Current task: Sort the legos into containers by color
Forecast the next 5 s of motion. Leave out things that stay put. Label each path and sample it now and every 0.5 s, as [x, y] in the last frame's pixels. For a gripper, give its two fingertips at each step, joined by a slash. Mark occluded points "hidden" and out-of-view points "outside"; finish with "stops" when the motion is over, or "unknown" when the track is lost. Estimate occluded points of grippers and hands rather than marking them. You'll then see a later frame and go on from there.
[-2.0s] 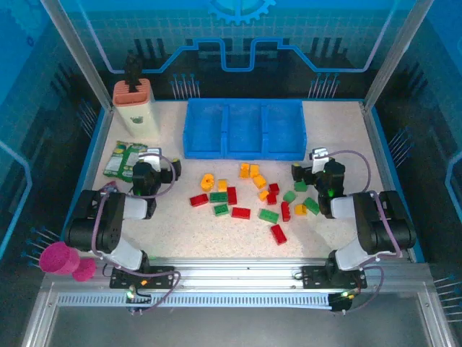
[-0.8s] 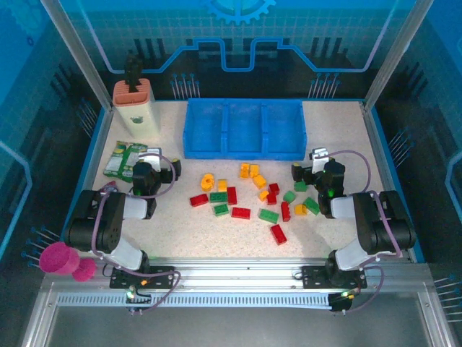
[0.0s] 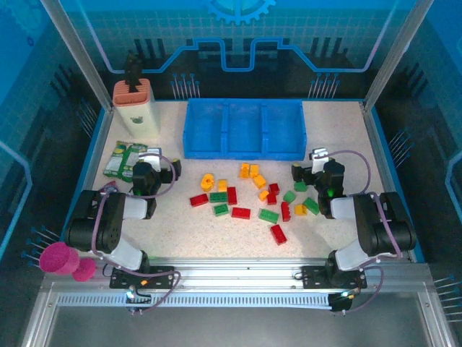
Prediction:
small green brick: [300, 186] [300, 186] [300, 186] [300, 186] [302, 187] hidden hidden hidden hidden hidden [288, 122]
robot's left gripper: [151, 160]/[175, 160] [146, 147]/[172, 146] [165, 123]/[192, 130] [175, 138]/[200, 145] [188, 122]/[213, 130] [195, 122]/[218, 131] [203, 119]/[227, 129] [205, 121]/[229, 130] [206, 121]/[230, 130] [204, 124]/[229, 132] [204, 129]/[228, 137]
robot's right gripper: [297, 164]/[321, 159] [302, 142]/[328, 145] [291, 176]/[315, 180] [292, 185]/[311, 187] [296, 188]/[307, 189] [300, 157]/[311, 157] [287, 123]/[297, 121] [278, 114]/[287, 112] [278, 122]/[295, 118] [268, 165]/[288, 161] [265, 185]/[283, 180]

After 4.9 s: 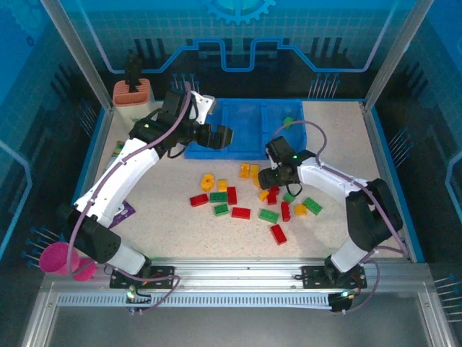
small red brick: [274, 189] [274, 189] hidden hidden hidden [241, 137] stops
long green brick: [312, 206] [312, 206] [312, 206] [312, 206] [312, 206] [312, 206] [312, 206] [312, 206] [312, 206] [312, 207] [311, 192]
robot's right gripper: [265, 182]/[284, 178] [269, 187]/[280, 185] [273, 187]/[280, 185] [249, 127]/[257, 124] [237, 119]/[243, 115] [238, 128]/[251, 120] [290, 171]/[316, 170] [304, 199]/[326, 215] [305, 195]/[322, 214] [304, 201]/[319, 214] [305, 200]/[319, 208]

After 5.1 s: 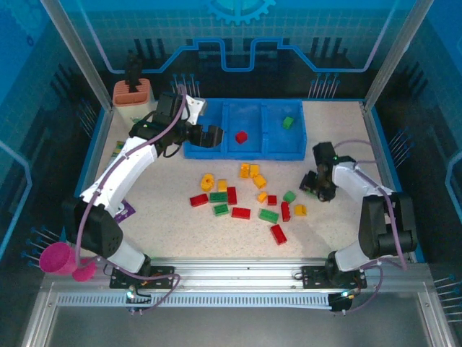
long green brick: [311, 189] hidden hidden hidden hidden [273, 135] stops
small green brick: [289, 197] [289, 197] [289, 197] [289, 197] [289, 197] [289, 197] [289, 197] [289, 197] [289, 197] [289, 195] [289, 186]
robot's left gripper: [197, 128]/[219, 135] [194, 128]/[217, 134] [185, 131]/[209, 136] [182, 132]/[206, 138] [179, 133]/[204, 139] [181, 133]/[205, 139] [183, 134]/[207, 141] [186, 137]/[209, 144] stops
robot's right gripper: [306, 189]/[320, 196] [293, 123]/[308, 123] [276, 102]/[289, 102] [271, 115]/[284, 113] [270, 113]/[288, 112] [279, 111]/[292, 110] [283, 178]/[297, 182] [280, 186]/[294, 195] [284, 189]/[298, 198] [284, 193]/[296, 201] [286, 186]/[293, 190]

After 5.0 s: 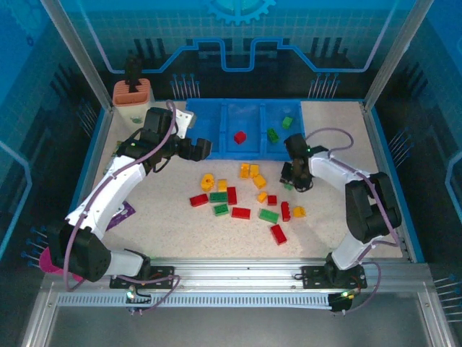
small green brick: [289, 185] hidden hidden [289, 131] hidden [289, 131] [289, 131] [289, 131] hidden [289, 131] hidden
long red brick: [285, 211] [285, 211] [285, 211] [285, 211] [285, 211] [285, 211] [285, 211] [279, 188] [272, 161] hidden hidden
robot's right gripper: [286, 182]/[293, 185] [285, 125]/[293, 124] [279, 121]/[288, 119] [283, 123]/[299, 121] [281, 190]/[296, 189] [283, 204]/[297, 203] [280, 209]/[291, 208] [279, 197]/[284, 196] [253, 135]/[259, 133] [233, 119]/[239, 116] [239, 119]/[246, 116]

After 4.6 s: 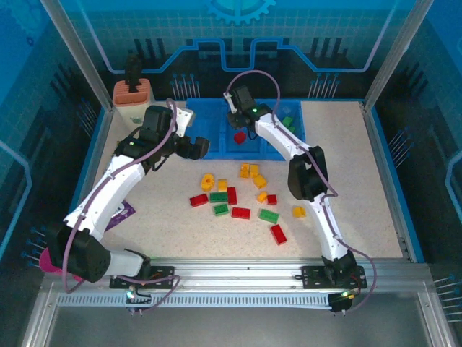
long red brick: [279, 234] [279, 234] [279, 234] [279, 234] [278, 235] [278, 236] [277, 236] hidden hidden hidden [238, 122]
robot's left gripper: [181, 135]/[205, 144] [181, 134]/[205, 143] [181, 135]/[205, 144] [181, 136]/[205, 145] [181, 136]/[205, 145] [181, 136]/[205, 145] [181, 136]/[205, 145] [173, 130]/[199, 138] [173, 126]/[199, 135] [172, 124]/[198, 133] [170, 127]/[197, 136]
robot's right gripper: [233, 119]/[239, 116] [239, 119]/[246, 116] [251, 136]/[263, 131] [265, 210]/[285, 205] [276, 232]/[295, 228] [272, 237]/[285, 233] [270, 223]/[276, 221] [249, 140]/[255, 137] [232, 121]/[237, 117] [234, 129]/[242, 124] [258, 169]/[273, 162]

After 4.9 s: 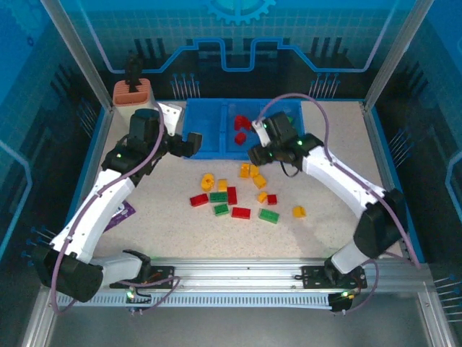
small red brick: [271, 200] hidden hidden hidden hidden hidden hidden [242, 129] stops
robot's left gripper: [170, 127]/[197, 136] [171, 128]/[197, 137] [168, 128]/[195, 136] [168, 127]/[195, 136] [168, 128]/[195, 137] [172, 138]/[197, 146] [184, 161]/[208, 169] [190, 170]/[212, 177] [196, 176]/[216, 182] [200, 177]/[214, 180] [202, 179]/[212, 181]
robot's right gripper: [253, 154]/[267, 148] [266, 197]/[282, 191] [266, 203]/[282, 198] [266, 201]/[274, 198] [255, 159]/[262, 156] [236, 124]/[243, 121] [233, 121]/[243, 117] [233, 119]/[247, 114] [240, 118]/[256, 111] [244, 127]/[260, 120] [247, 127]/[263, 121]

